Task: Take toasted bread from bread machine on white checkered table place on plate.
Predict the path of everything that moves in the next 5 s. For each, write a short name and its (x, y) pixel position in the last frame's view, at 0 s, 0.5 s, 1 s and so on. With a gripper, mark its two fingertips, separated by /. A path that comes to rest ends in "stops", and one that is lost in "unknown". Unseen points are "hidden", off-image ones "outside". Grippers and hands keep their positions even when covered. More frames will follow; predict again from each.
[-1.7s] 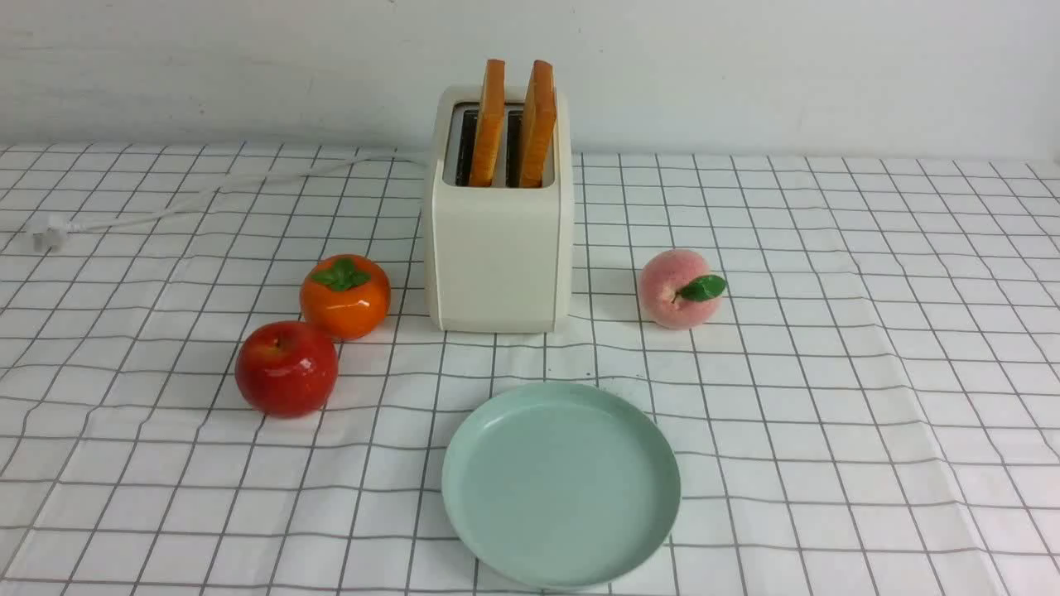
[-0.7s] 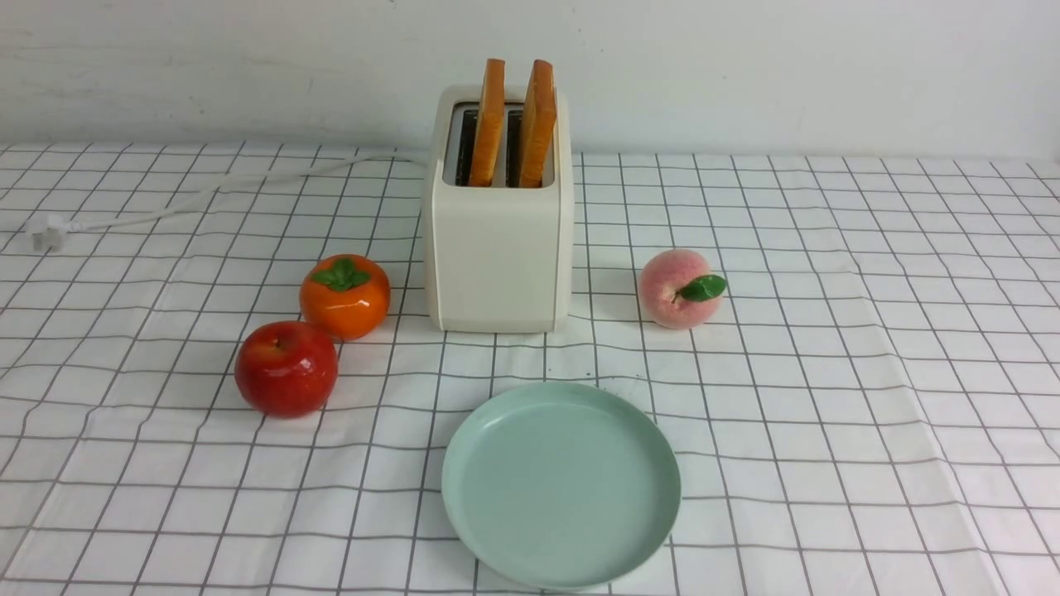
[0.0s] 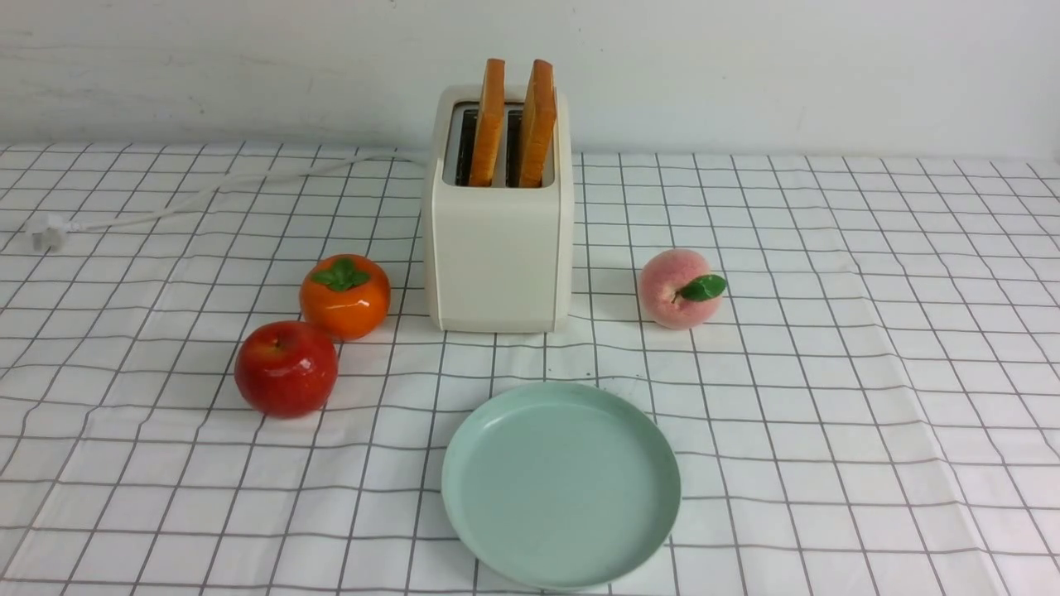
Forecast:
slice of toast: (487, 136) (487, 136) (487, 136) (487, 136) (487, 136) (487, 136) (487, 136) (466, 44) (521, 279) (608, 434) (607, 461)
robot's left gripper: outside outside (21, 504)/(22, 502) (239, 322)/(239, 322) (468, 112)/(480, 111) (459, 90)/(510, 93) (479, 121)/(521, 125) (477, 31)/(491, 32) (471, 114)/(489, 111) (602, 404)/(617, 403) (556, 405)/(568, 403)

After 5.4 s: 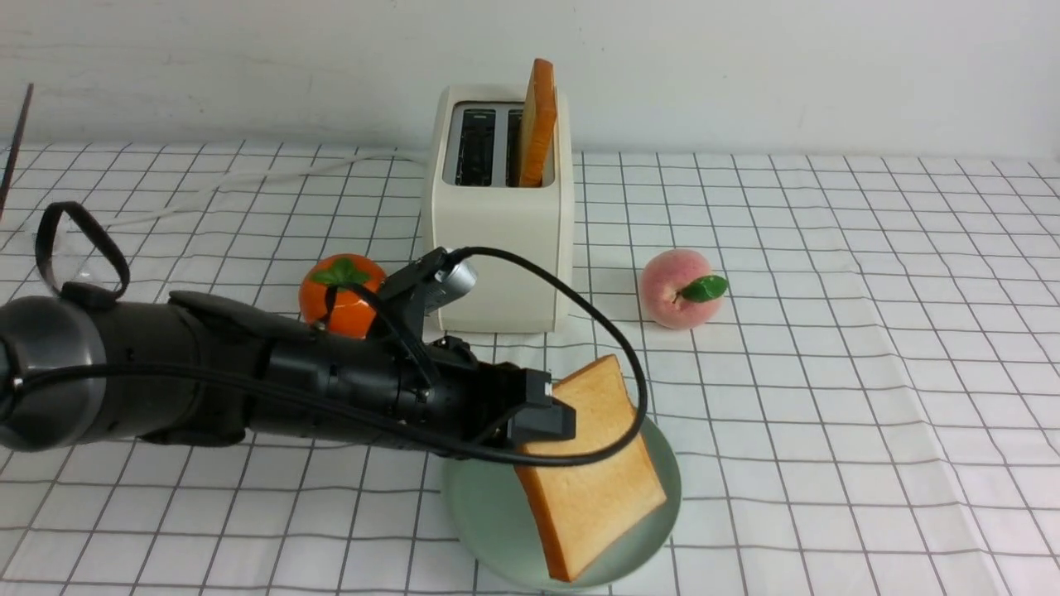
slice of toast: (588, 467) (580, 465) (563, 464) (546, 465) stops
slice of toast: (535, 136) (535, 136) (535, 136) (535, 136) (535, 136) (535, 136) (535, 136) (535, 136) (534, 124) (579, 97) (661, 150)
robot's left gripper: (557, 428)/(569, 426) (554, 425)/(566, 424) (541, 421)/(563, 424) (511, 383)/(565, 398) (483, 237)/(483, 237) (193, 346)/(193, 346) (30, 405)/(30, 405) (32, 412)/(32, 412) (32, 412)/(32, 412) (32, 412)/(32, 412) (61, 472)/(61, 472)
robot's right gripper: outside outside outside outside outside (919, 383)/(951, 385) (588, 156)/(603, 156) (504, 99)/(565, 105) (527, 113)/(545, 114) outside (755, 86)/(773, 81)

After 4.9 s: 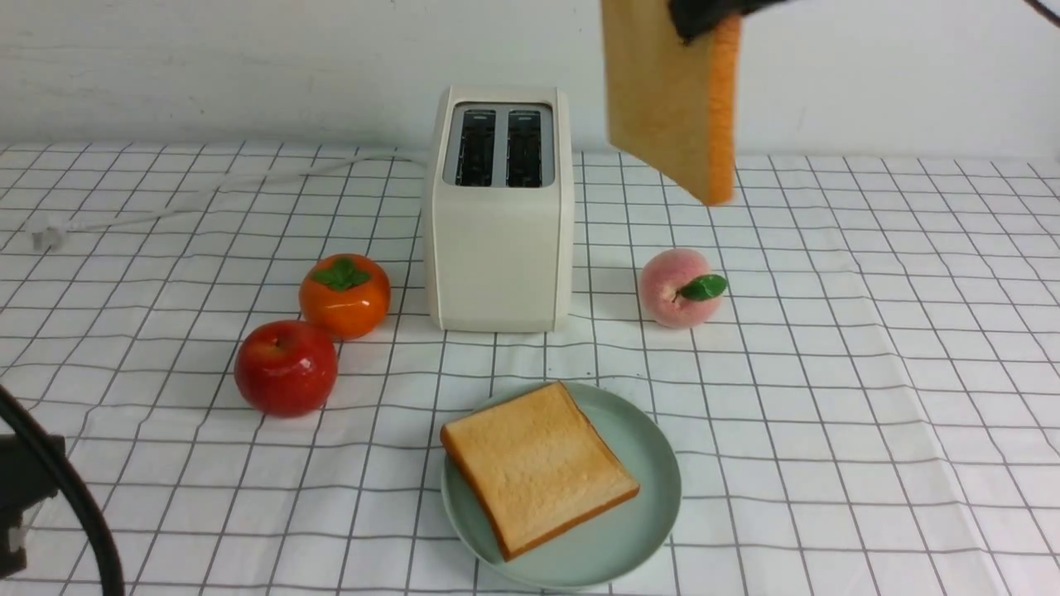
slice of toast: (669, 79) (629, 434) (523, 414) (528, 432) (544, 450) (553, 457) stops
robot's left gripper: (50, 454)/(50, 454) (130, 494)/(130, 494) (135, 500)/(135, 500) (136, 500)/(136, 500) (146, 467)/(146, 467) (147, 385)/(147, 385) outside outside outside stops
robot's right gripper: (683, 22)/(700, 20) (670, 370)/(685, 371) (560, 383)/(571, 387) (559, 404)/(585, 412) (640, 408)/(694, 411) (949, 422)/(951, 422) outside outside outside outside outside

